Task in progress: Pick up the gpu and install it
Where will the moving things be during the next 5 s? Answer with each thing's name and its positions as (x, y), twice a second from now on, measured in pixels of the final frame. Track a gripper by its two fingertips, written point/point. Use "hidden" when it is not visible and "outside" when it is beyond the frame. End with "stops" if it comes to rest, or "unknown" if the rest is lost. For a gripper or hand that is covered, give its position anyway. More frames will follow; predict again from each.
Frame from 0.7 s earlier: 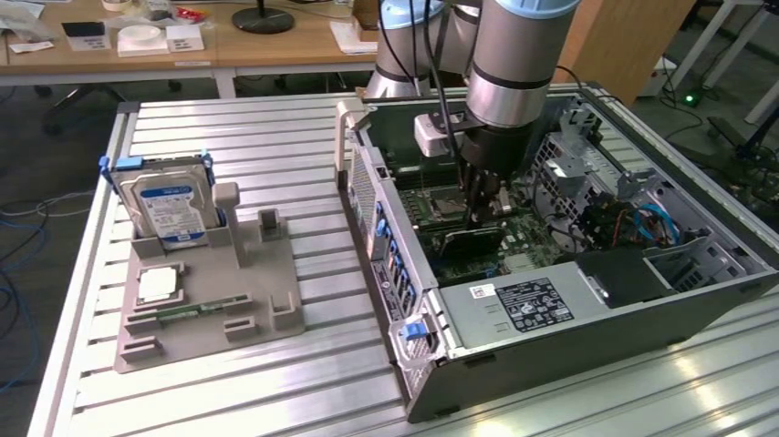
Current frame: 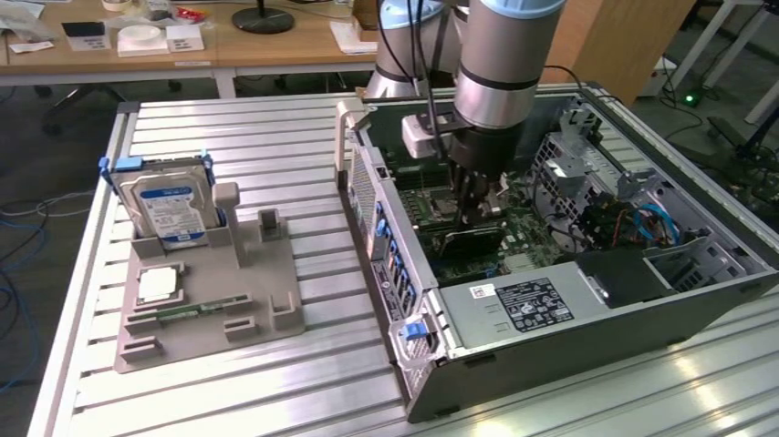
black robot gripper: (460, 223)/(467, 227) (449, 226)/(455, 230) (441, 226)/(447, 231) (437, 225)/(444, 230) (434, 224)/(441, 228) (433, 225)/(440, 230) (432, 227)/(439, 232) (431, 229)/(438, 234) (432, 225)/(439, 230) (433, 221)/(441, 225) (433, 219)/(441, 224)

